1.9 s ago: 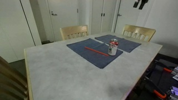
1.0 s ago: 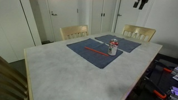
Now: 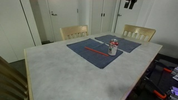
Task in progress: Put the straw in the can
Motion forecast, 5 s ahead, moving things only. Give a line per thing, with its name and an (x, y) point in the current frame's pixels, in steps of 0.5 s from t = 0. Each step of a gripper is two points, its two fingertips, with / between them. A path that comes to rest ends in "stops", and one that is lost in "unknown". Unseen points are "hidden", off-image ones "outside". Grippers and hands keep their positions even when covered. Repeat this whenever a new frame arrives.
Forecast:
gripper: (130, 9)/(126, 8) (124, 8)/(120, 8) (116, 10)/(114, 10) (104, 19)/(102, 21) (93, 28)/(91, 30) (89, 34)/(87, 35) (91, 38)/(89, 40) (93, 41)/(90, 44) (94, 44)/(90, 46) (93, 43)/(90, 47) (91, 43)/(88, 47)

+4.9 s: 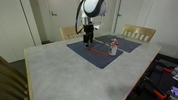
gripper: (91, 43)/(88, 47) (93, 45)/(89, 49) (93, 46)/(89, 49) (92, 47)/(88, 51) (92, 47)/(88, 51) (92, 49)/(88, 52) (91, 47)/(86, 51) (91, 47)/(86, 50) (90, 48)/(87, 51) (90, 49)/(88, 50) (90, 49)/(89, 49)

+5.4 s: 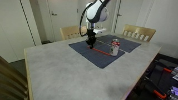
orange straw: (99, 51) (100, 51) (100, 49) (98, 46) (98, 42) (101, 39) (107, 36) (109, 32) (112, 30) (113, 32) (109, 32)
gripper: (92, 48)/(91, 49) (93, 48)/(92, 48) (93, 47)/(92, 47) (91, 44)/(90, 45) (90, 39)/(89, 39) (92, 36)/(91, 36) (98, 34)/(97, 34) (99, 30)/(98, 30) (102, 27)/(102, 27) (104, 28)/(103, 28) (103, 28)/(102, 28)

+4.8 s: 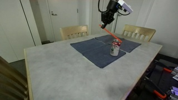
orange straw: (111, 33) (108, 31) (106, 29) (107, 28) (110, 29) (115, 27) (120, 26) (121, 26) (118, 21) (116, 22) (115, 26)
gripper: (103, 28)/(102, 28) (102, 26)/(101, 26) (101, 23)/(101, 22) (103, 22)/(102, 22) (103, 22)/(102, 22) (109, 21)/(108, 21) (114, 19)/(113, 19) (116, 19)/(115, 18) (115, 12)/(114, 12) (114, 13)/(113, 13) (113, 16)/(112, 16)

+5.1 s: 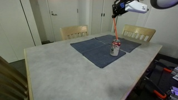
gripper: (113, 17)/(112, 17) (114, 19)/(113, 19) (113, 19)/(112, 19) (113, 20)/(112, 20) (113, 21)/(112, 21) (114, 20)/(113, 20) (114, 20)/(114, 20) (115, 18)/(114, 18) (116, 17)/(115, 17) (117, 18)/(116, 18) (116, 19)/(116, 19)

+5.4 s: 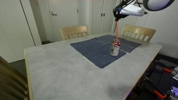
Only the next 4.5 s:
orange straw: (117, 29) (116, 31) (115, 31) (115, 31) (116, 32) (118, 31) (119, 30) (121, 31) (122, 32) (123, 32)
red and white soda can: (115, 48) (115, 48) (115, 48) (115, 48) (116, 46) (117, 45) (118, 45) (119, 45) stops
gripper: (116, 20)/(115, 20) (115, 22)/(114, 22) (115, 23)/(114, 23) (115, 22)/(114, 22) (116, 22)/(115, 22) (117, 20)/(116, 20) (119, 17)/(118, 17) (121, 19)/(120, 19) (123, 21)/(120, 22) (127, 22)/(118, 23)

